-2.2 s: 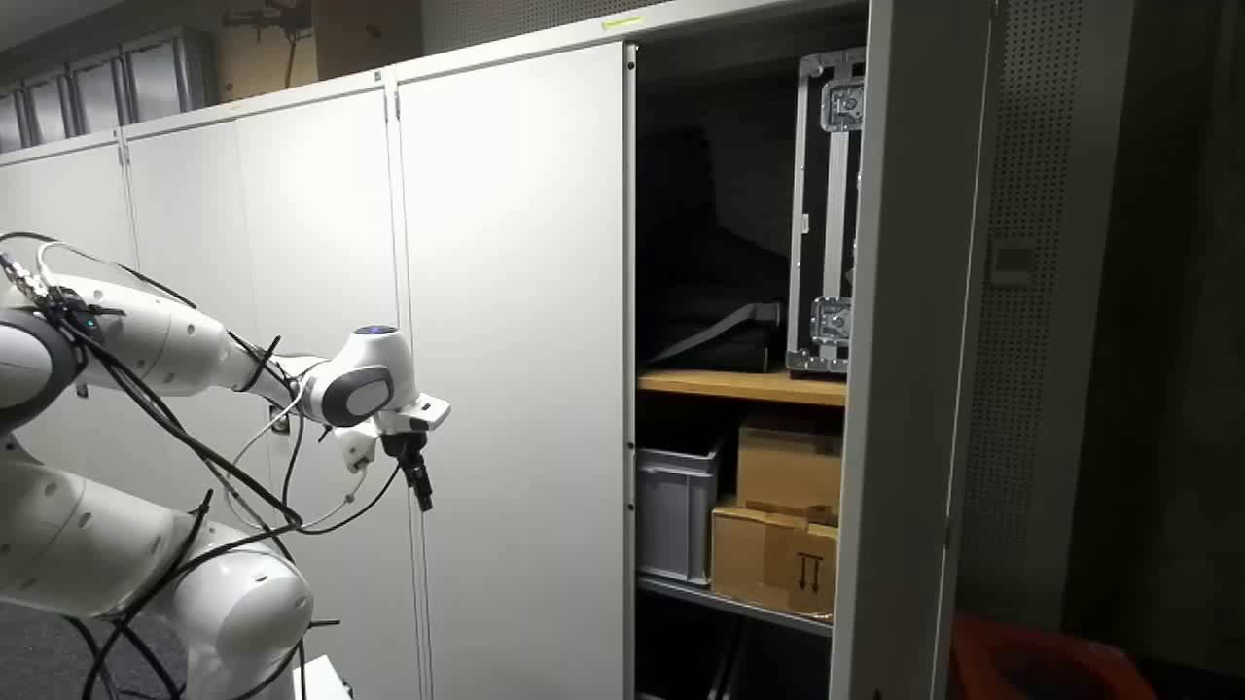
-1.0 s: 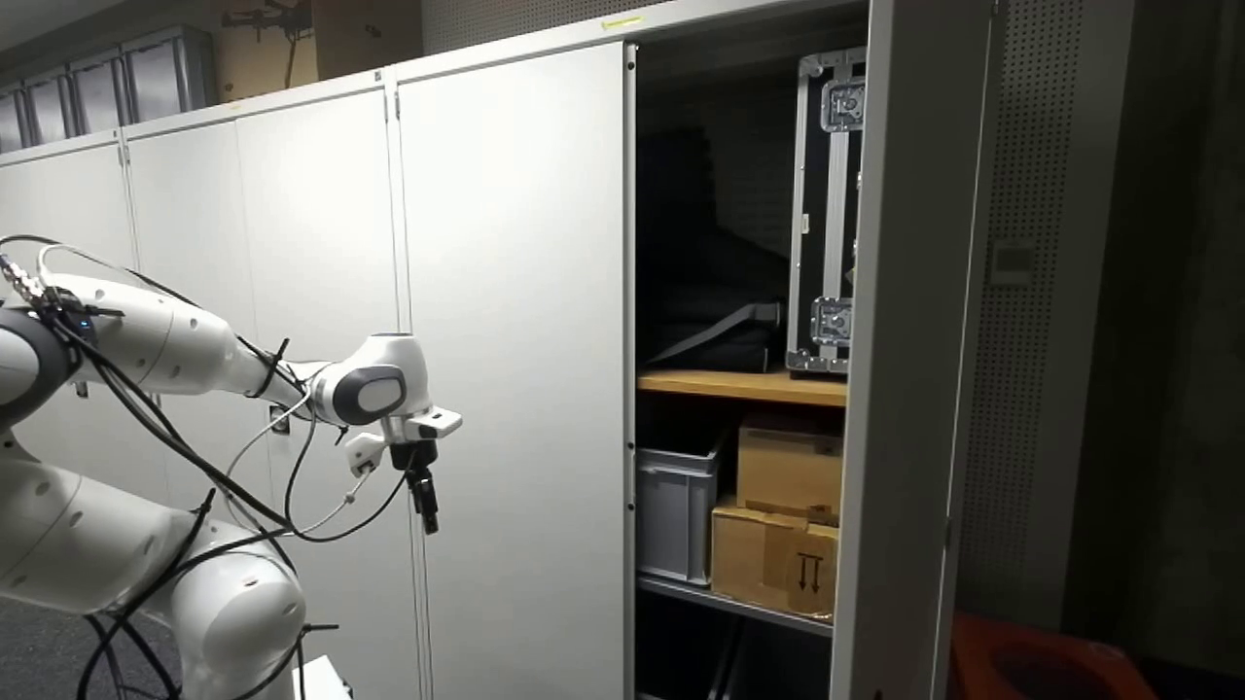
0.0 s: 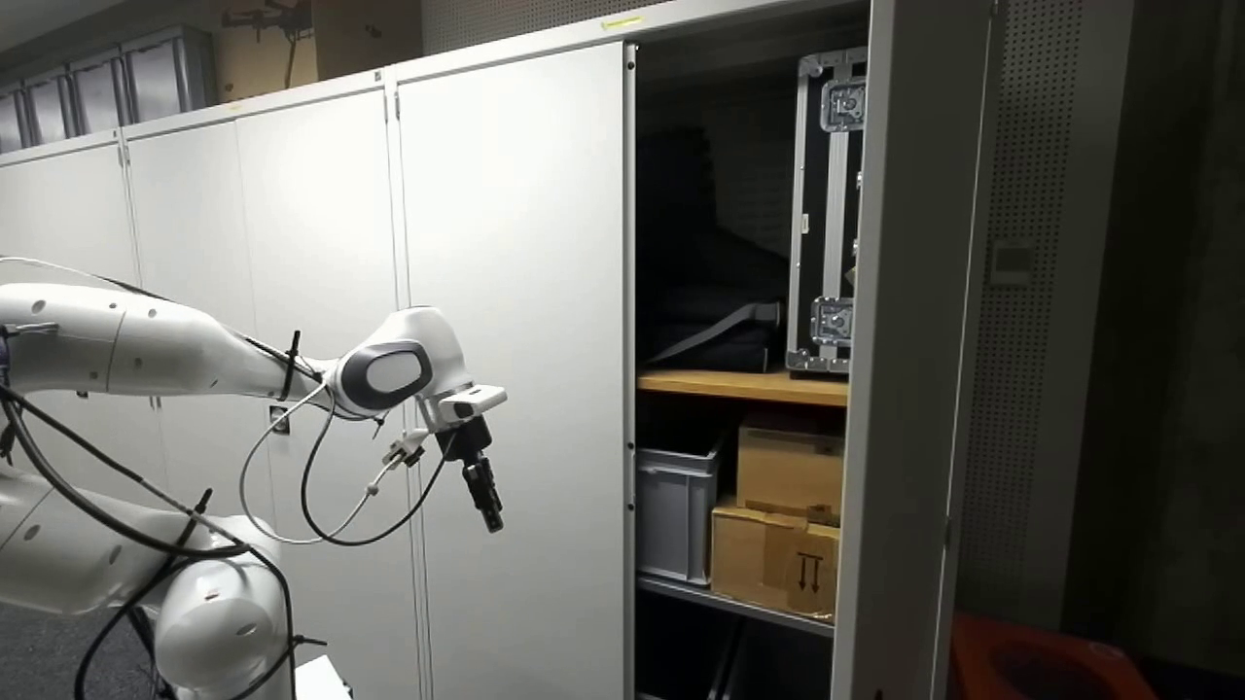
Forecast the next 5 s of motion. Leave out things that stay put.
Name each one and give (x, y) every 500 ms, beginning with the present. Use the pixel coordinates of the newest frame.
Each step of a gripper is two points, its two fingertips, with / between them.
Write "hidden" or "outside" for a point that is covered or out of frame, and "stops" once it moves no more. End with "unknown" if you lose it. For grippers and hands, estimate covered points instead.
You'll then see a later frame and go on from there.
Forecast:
gripper: (499, 529)/(497, 513) (532, 528)/(525, 519) (562, 530)/(555, 527) (585, 555)/(583, 543) (594, 582)/(597, 552) (594, 582)/(597, 548) (594, 582)/(597, 548) (593, 589)/(599, 555) (604, 592)/(615, 555) (630, 567)/(643, 530) (659, 547)/(670, 509)

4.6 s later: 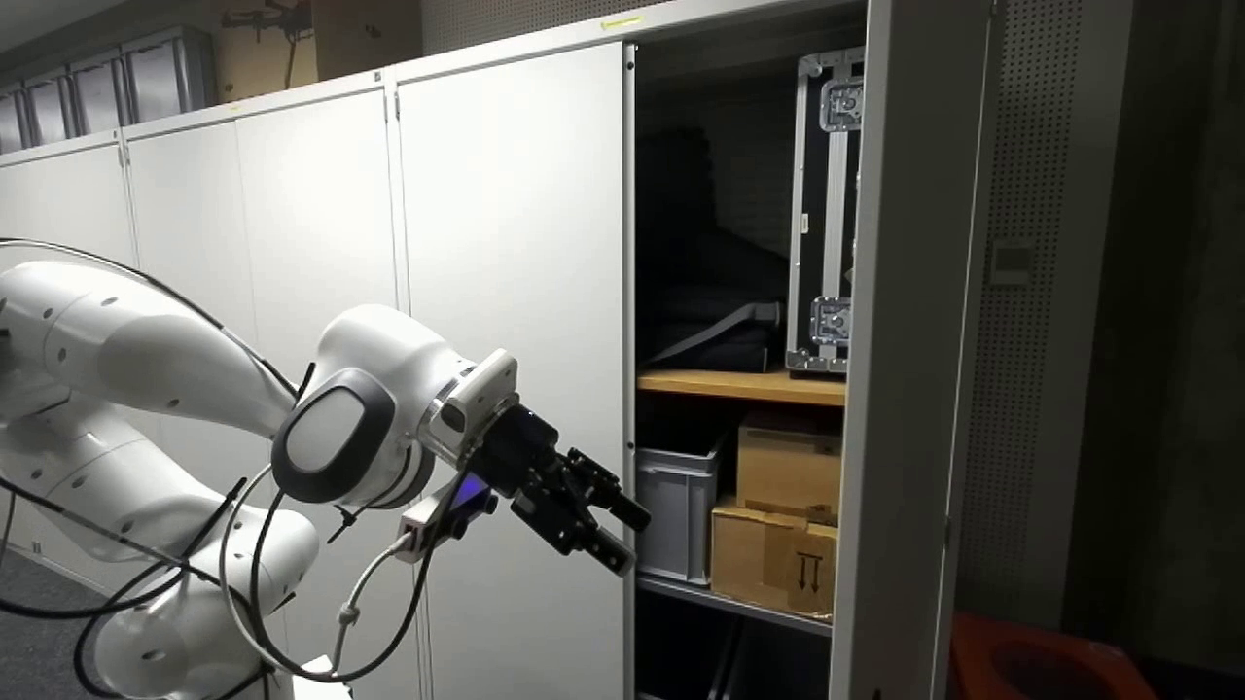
gripper: (636, 561)/(648, 525) (665, 544)/(675, 507) (698, 541)/(702, 503) (738, 550)/(731, 507) (788, 548)/(761, 503) (835, 538)/(789, 497) (856, 528)/(793, 492) (873, 516)/(798, 481) (883, 509)/(803, 475) (884, 499)/(801, 471) (890, 481)/(803, 458)

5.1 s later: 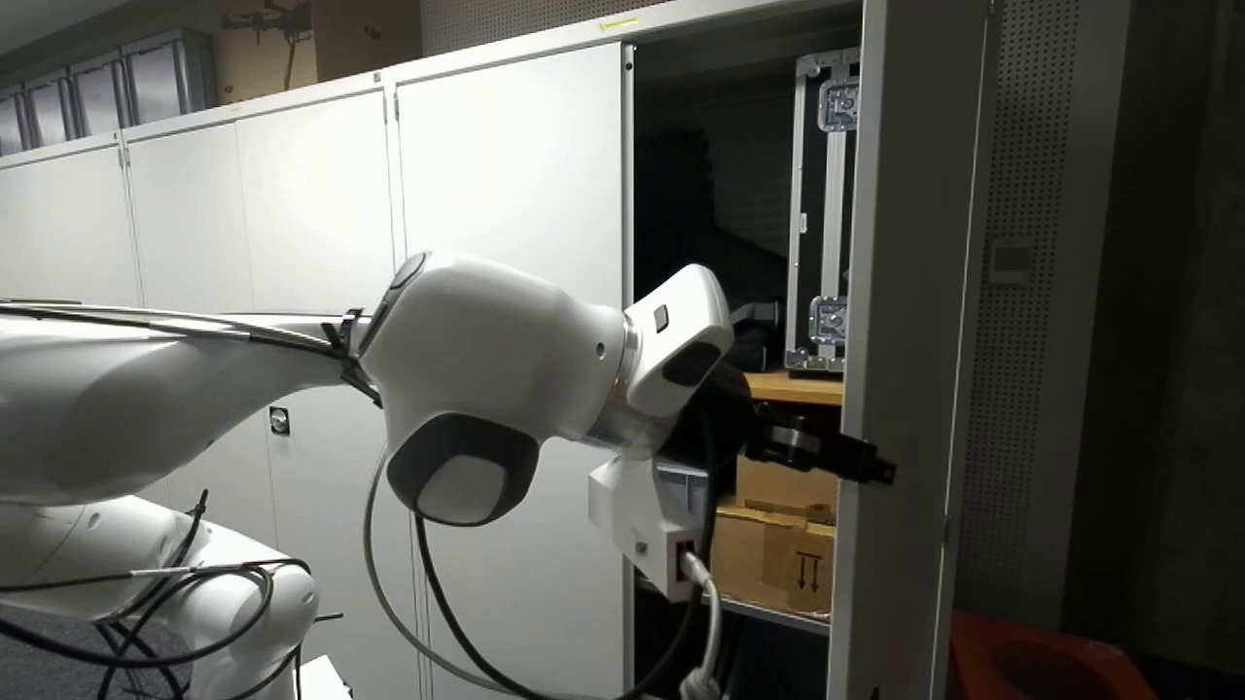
grey cabinet door: (910, 350) (910, 350) (910, 350) (908, 350) (906, 350) (899, 350) (884, 350) (870, 350) (858, 350) (846, 350) (837, 350)
gripper: (893, 477)/(806, 456) (900, 473)/(811, 453) (904, 468)/(814, 448) (902, 450)/(814, 435) (892, 436)/(807, 426) (877, 422)/(794, 418) (852, 399)/(773, 400) (826, 383)/(752, 387) (809, 372)/(738, 379) (785, 359)/(719, 369) (765, 350)/(702, 361)

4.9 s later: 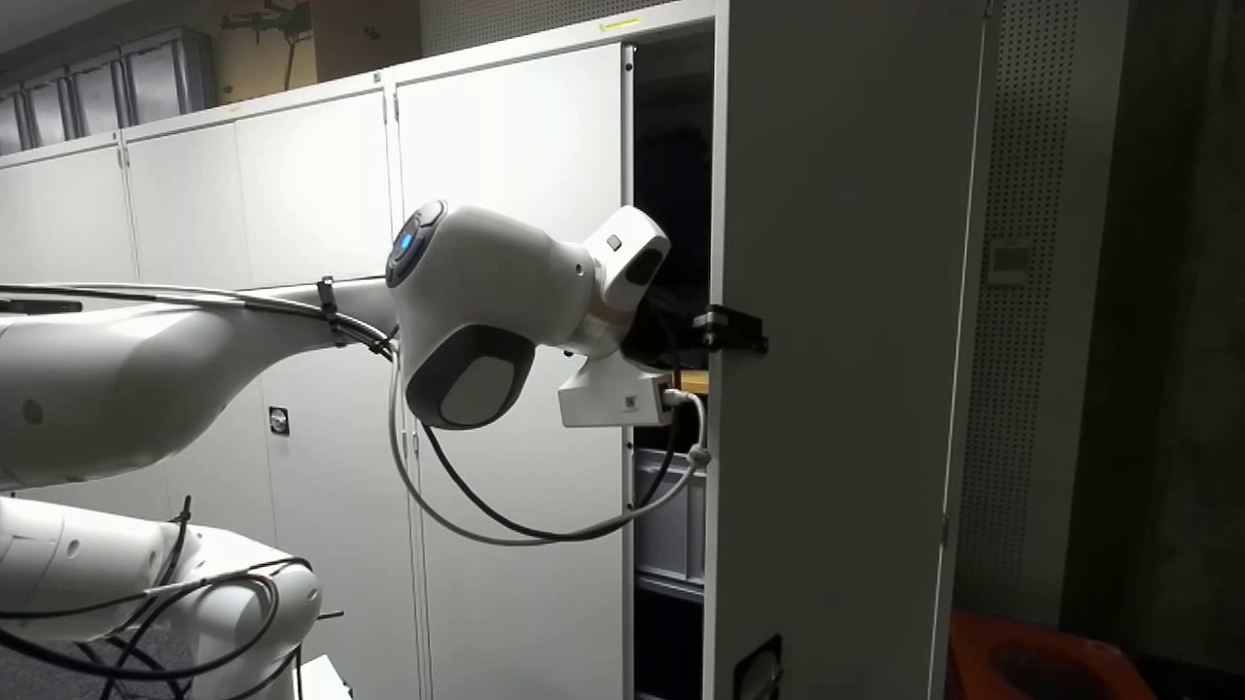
grey cabinet door: (838, 350) (830, 350) (822, 350) (814, 350) (804, 350) (798, 350) (795, 350) stops
gripper: (768, 351)/(705, 362) (751, 343)/(690, 356) (736, 339)/(677, 353) (717, 329)/(661, 344) (688, 325)/(635, 340) (679, 322)/(627, 337) (670, 313)/(620, 331) (661, 306)/(611, 325) (654, 305)/(606, 324) (648, 303)/(601, 322) (644, 302)/(598, 322)

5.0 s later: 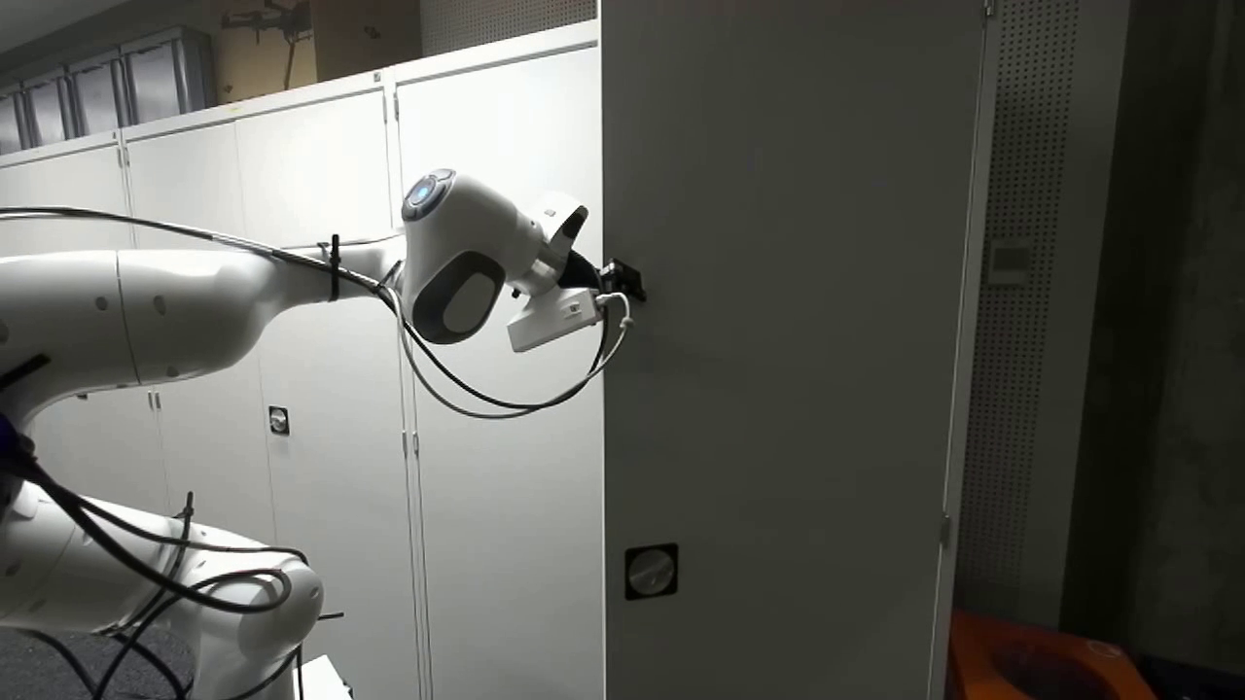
gripper: (644, 302)/(598, 322) (639, 301)/(594, 320) (635, 300)/(592, 319) (632, 299)/(589, 318) (629, 298)/(586, 316) (624, 295)/(582, 313) stops

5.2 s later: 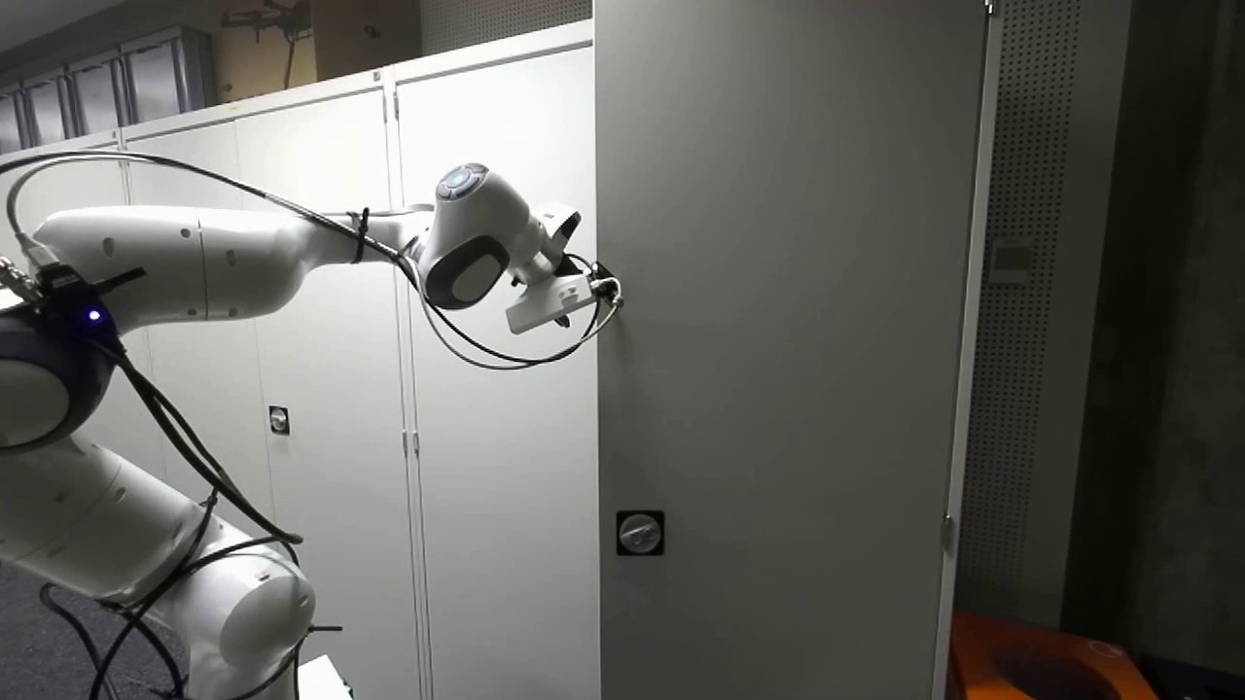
gripper: (614, 307)/(571, 325) (599, 314)/(556, 331) (592, 324)/(550, 342) (604, 321)/(563, 338) (624, 329)/(593, 339) (629, 335)/(622, 336) (631, 327)/(631, 327) stops

